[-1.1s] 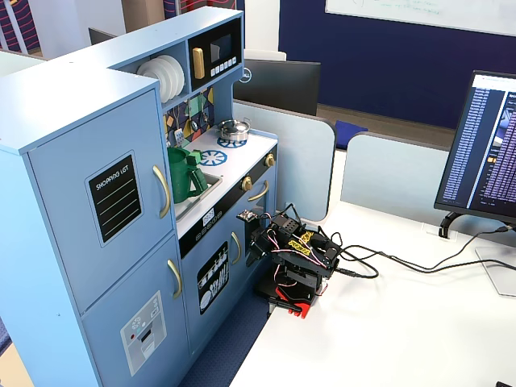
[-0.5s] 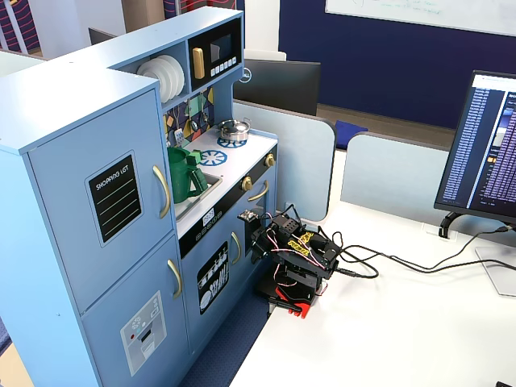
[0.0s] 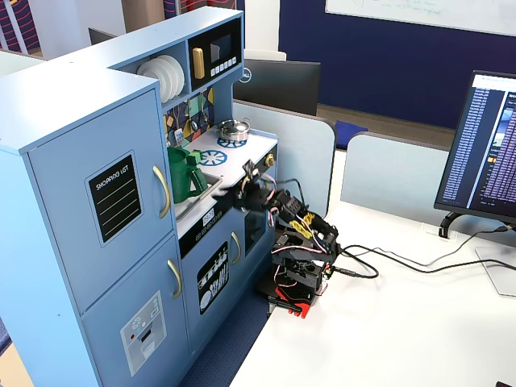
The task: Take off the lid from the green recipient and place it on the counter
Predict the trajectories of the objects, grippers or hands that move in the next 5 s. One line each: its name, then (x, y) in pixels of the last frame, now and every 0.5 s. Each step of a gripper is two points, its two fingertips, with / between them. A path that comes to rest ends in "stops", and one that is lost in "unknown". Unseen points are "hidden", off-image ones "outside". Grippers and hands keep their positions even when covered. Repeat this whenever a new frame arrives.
green lid: (177, 156) (177, 156) (177, 156) (177, 156) (177, 156) (177, 156) (182, 150) (195, 138) (222, 125) (222, 141) (223, 157)
robot gripper: (212, 197)/(220, 189) (198, 173)/(211, 160) (192, 165)/(207, 152) (187, 162)/(203, 151) (186, 162)/(200, 153) (185, 161)/(196, 154) (190, 156)/(199, 149) (204, 142)/(213, 135) (230, 131)/(238, 127) (229, 145)/(238, 141) (228, 159)/(238, 155)

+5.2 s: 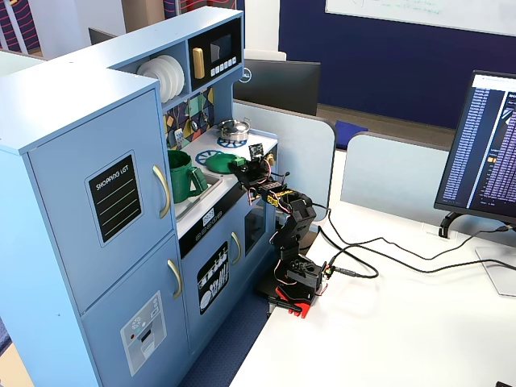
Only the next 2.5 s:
robot gripper: (228, 164)/(238, 161) (231, 170)/(247, 161) (239, 205)/(246, 200) (235, 244)/(239, 240) (241, 257)/(244, 253) (246, 269)/(248, 266)

